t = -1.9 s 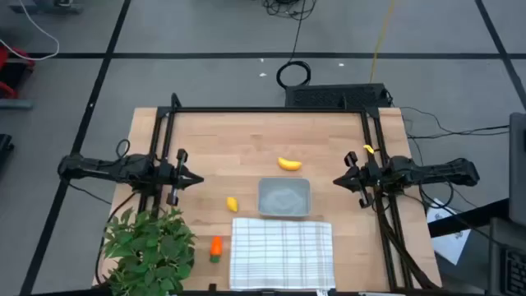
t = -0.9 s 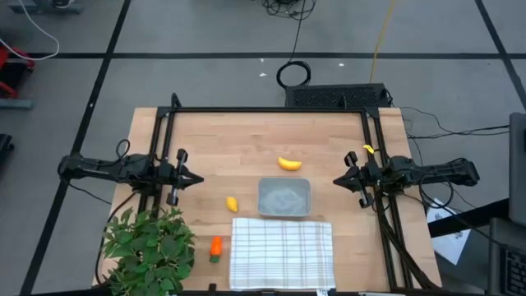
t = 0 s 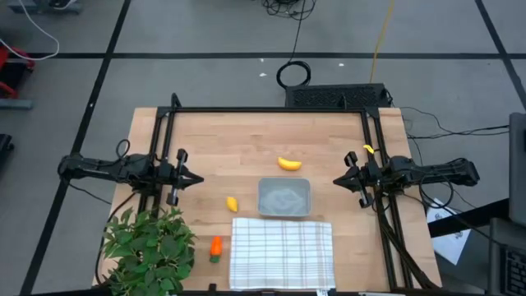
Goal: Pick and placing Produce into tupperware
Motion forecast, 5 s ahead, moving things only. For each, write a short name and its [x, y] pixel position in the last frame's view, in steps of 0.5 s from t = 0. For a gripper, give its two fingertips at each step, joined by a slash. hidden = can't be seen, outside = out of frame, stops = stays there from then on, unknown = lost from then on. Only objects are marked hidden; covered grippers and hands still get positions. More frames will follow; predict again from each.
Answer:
robot's left gripper: [204, 180]/[204, 181] [204, 180]/[204, 181] [204, 180]/[204, 181] [204, 180]/[204, 181] [204, 180]/[204, 181] [202, 178]/[202, 179] [201, 176]/[201, 178] [206, 175]/[206, 176] [208, 162]/[208, 163] [217, 155]/[217, 157] [228, 153]/[228, 154]

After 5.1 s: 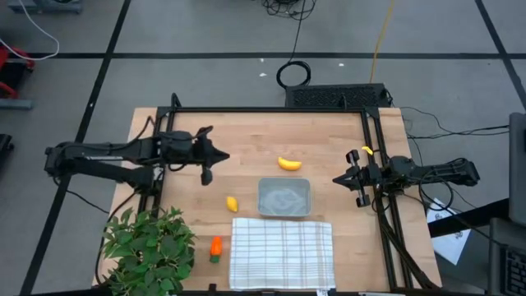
robot's left gripper: [230, 156]/[230, 157] [235, 159]/[235, 161] [242, 173]/[242, 174] [244, 175]/[244, 176] [243, 176]/[243, 177] [238, 193]/[237, 194] [234, 196]/[234, 197] [237, 196]/[235, 199] [242, 191]/[234, 205] [239, 194]/[229, 208] [237, 198]/[225, 210]

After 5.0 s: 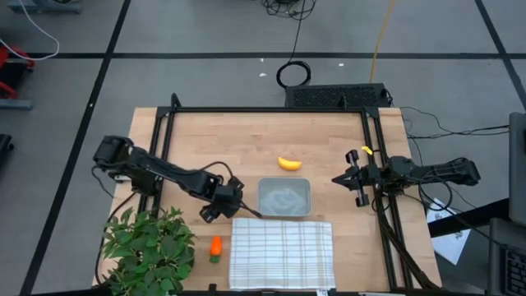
yellow lemon: hidden hidden hidden hidden hidden hidden hidden [263, 174] [275, 178] [288, 187] hidden
robot's left gripper: [237, 198]/[225, 210] [238, 200]/[225, 211] [237, 201]/[226, 211] [237, 202]/[229, 209] [240, 192]/[233, 200] [241, 179]/[236, 189] [250, 167]/[249, 179] [266, 173]/[265, 184] [278, 175]/[278, 186] [291, 183]/[288, 194] [288, 180]/[287, 192]

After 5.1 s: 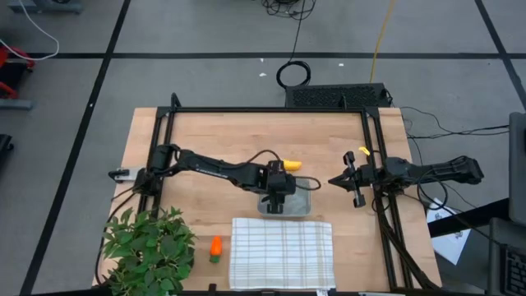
robot's left gripper: [286, 183]/[285, 194] [287, 195]/[285, 206] [286, 193]/[285, 204] [285, 190]/[286, 202] [282, 190]/[284, 201] [281, 191]/[282, 202] stops

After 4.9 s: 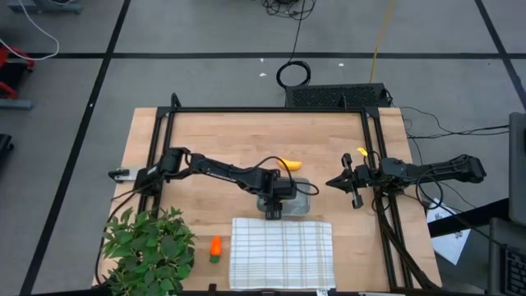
robot's left gripper: [280, 193]/[280, 204] [280, 192]/[280, 205] [279, 190]/[279, 203] [280, 193]/[280, 198] [274, 182]/[274, 183] [265, 158]/[265, 158] [240, 149]/[240, 149] [215, 171]/[215, 171] [207, 170]/[207, 170] [203, 170]/[203, 170] [201, 163]/[201, 163]
robot's right gripper: [326, 184]/[326, 184] [326, 184]/[326, 184] [326, 184]/[326, 184] [326, 184]/[326, 184] [326, 184]/[326, 184] [326, 184]/[326, 184] [326, 185]/[326, 185] [327, 185]/[327, 185] [329, 182]/[329, 182] [328, 167]/[328, 167] [327, 166]/[327, 166]

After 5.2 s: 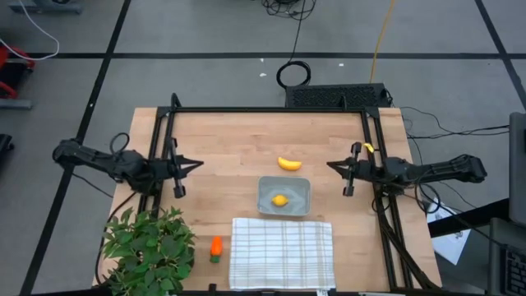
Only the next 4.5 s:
robot's left gripper: [204, 163]/[205, 164] [206, 166]/[206, 166] [209, 161]/[209, 161] [209, 160]/[209, 160] [208, 158]/[208, 158] [207, 154]/[207, 155] [207, 152]/[207, 153] [207, 152]/[207, 153] [207, 152]/[207, 153] [208, 156]/[209, 158]
robot's right gripper: [327, 164]/[327, 164] [324, 156]/[324, 156] [308, 144]/[308, 144] [304, 143]/[304, 143] [303, 140]/[303, 140] [296, 139]/[296, 137] [295, 150]/[294, 144] [296, 159]/[293, 147] [294, 166]/[291, 154] [295, 170]/[291, 158]

